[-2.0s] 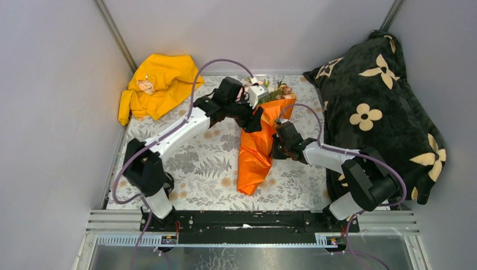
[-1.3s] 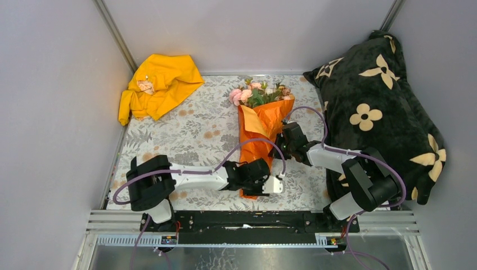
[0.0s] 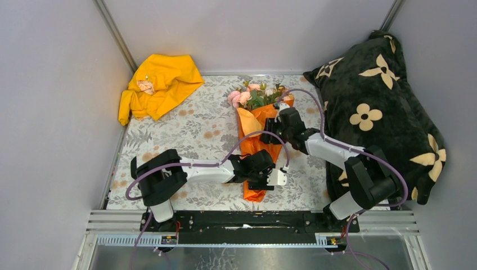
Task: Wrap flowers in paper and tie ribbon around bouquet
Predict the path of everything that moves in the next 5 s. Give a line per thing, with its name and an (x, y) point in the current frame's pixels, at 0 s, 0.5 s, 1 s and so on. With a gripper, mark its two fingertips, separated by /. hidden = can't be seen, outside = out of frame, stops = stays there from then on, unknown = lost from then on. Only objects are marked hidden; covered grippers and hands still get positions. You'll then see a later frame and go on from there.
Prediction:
robot's right gripper: (261, 139)/(269, 138) (263, 115)/(263, 115) (265, 121)/(273, 119) (236, 110)/(255, 102) (248, 121)/(256, 115) (255, 107)/(255, 107) (265, 108)/(265, 108) (268, 105)/(276, 102) (280, 116)/(292, 113) (288, 118)/(288, 118) (290, 107)/(301, 105)

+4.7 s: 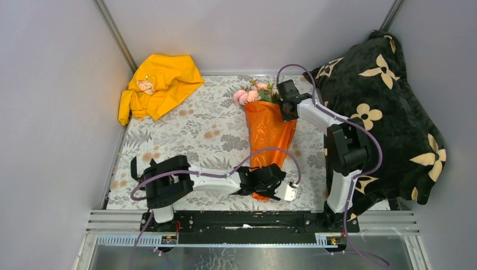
black ribbon: (154, 178) (154, 178) (154, 178) (154, 178) (154, 178) (154, 178) (154, 178) (154, 178) (154, 178) (155, 178) (160, 161)
robot's left gripper: (270, 177)/(267, 190) (271, 177)/(268, 190) (271, 177)/(268, 190) (271, 177)/(268, 190) (266, 178)/(261, 195) (206, 128)/(215, 141) (135, 160)/(151, 164) (118, 174)/(131, 172) (125, 170)/(137, 167) (137, 174)/(138, 174) (141, 117)/(141, 117)
robot's right gripper: (290, 118)/(290, 118) (288, 105)/(308, 102) (285, 136)/(304, 138) (276, 145)/(289, 148) (279, 150)/(279, 150) (278, 150)/(278, 150) (279, 150)/(279, 150) (282, 152)/(282, 152) stops

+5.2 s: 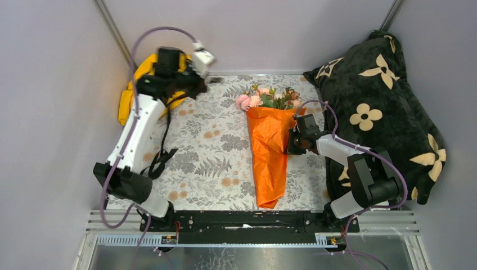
flower bouquet in orange paper: (270, 137) (269, 136) (264, 131) (259, 128) (257, 127) (255, 130) (254, 133) stops
black ribbon: (164, 146) (204, 155) (198, 155) (202, 157) (210, 160) (216, 162) stops
robot's left gripper: (205, 88)/(205, 88) (230, 162)/(230, 162) (256, 219)/(256, 219) (283, 207)/(283, 207) (291, 183)/(290, 187) (282, 181)/(277, 199) (185, 123)/(196, 133) (157, 130)/(168, 133) (159, 132)/(166, 134) (150, 127)/(162, 130) (162, 140)/(162, 140)
robot's right gripper: (285, 152)/(285, 152) (285, 149)/(285, 149) (277, 143)/(277, 143) (270, 134)/(270, 134) (267, 137)/(267, 137) (267, 141)/(267, 141) (264, 143)/(264, 143) stops

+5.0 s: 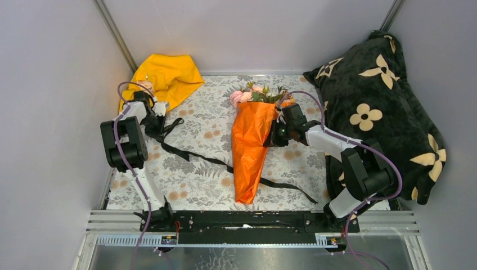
flower bouquet in orange paper: (253, 134) (252, 134) (252, 135) (252, 135) (252, 135) (252, 135) (252, 135) (250, 137) (248, 139) (248, 141) (249, 143)
black ribbon: (215, 160) (229, 161) (237, 163) (233, 165) (232, 162) (232, 162) (232, 162) (230, 158) (228, 154) (232, 157) (239, 166)
robot's left gripper: (162, 139)/(162, 139) (184, 126)/(184, 126) (211, 136)/(211, 136) (206, 143)/(206, 143) (195, 123)/(207, 130) (198, 143)/(210, 150) (199, 141)/(208, 145) (200, 137)/(200, 137) (197, 115)/(197, 115) (241, 137)/(241, 137) (251, 162)/(251, 162)
robot's right gripper: (264, 145)/(264, 145) (264, 145)/(264, 145) (262, 146)/(262, 146) (262, 146)/(262, 146) (262, 146)/(262, 146) (262, 147)/(262, 147) (262, 147)/(262, 147) (262, 147)/(262, 147) (261, 147)/(261, 147) (254, 153)/(254, 153) (259, 157)/(262, 158)

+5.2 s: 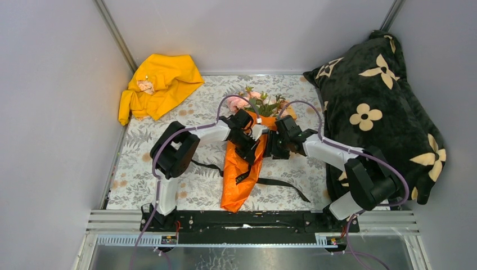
black ribbon: (243, 170) (243, 170) (243, 170) (243, 170) (244, 168) (244, 168) (244, 168) (246, 165) (249, 161) (265, 155) (259, 151)
robot's right gripper: (263, 156)/(273, 157) (281, 149)/(300, 157) (277, 174)/(293, 186) (281, 177)/(296, 186) (295, 175)/(295, 175) (318, 141)/(318, 141) (270, 172)/(284, 175) (268, 178)/(273, 179) (302, 156)/(302, 156) (359, 97)/(359, 97) (267, 111)/(267, 111)

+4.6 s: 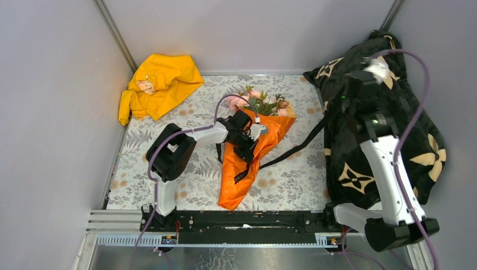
black ribbon: (270, 153) (257, 151) (257, 152) (258, 153) (258, 152) (258, 150) (259, 148) (259, 147) (259, 147) (257, 147) (254, 147)
robot's left gripper: (251, 162)/(251, 162) (245, 164)/(245, 164) (251, 183)/(251, 183) (269, 163)/(269, 163) (255, 142)/(255, 142) (252, 135)/(252, 135) (250, 132)/(250, 132) (251, 131)/(251, 131) (251, 130)/(251, 130) (249, 125)/(252, 129) (238, 123)/(239, 124)
robot's right gripper: (338, 93)/(338, 93) (260, 112)/(260, 112) (244, 131)/(244, 131) (239, 134)/(242, 135) (244, 134)/(249, 136) (247, 125)/(254, 128) (253, 130)/(257, 132) (253, 133)/(254, 133) (252, 135)/(254, 135) (249, 135)/(249, 135) (246, 136)/(246, 136)

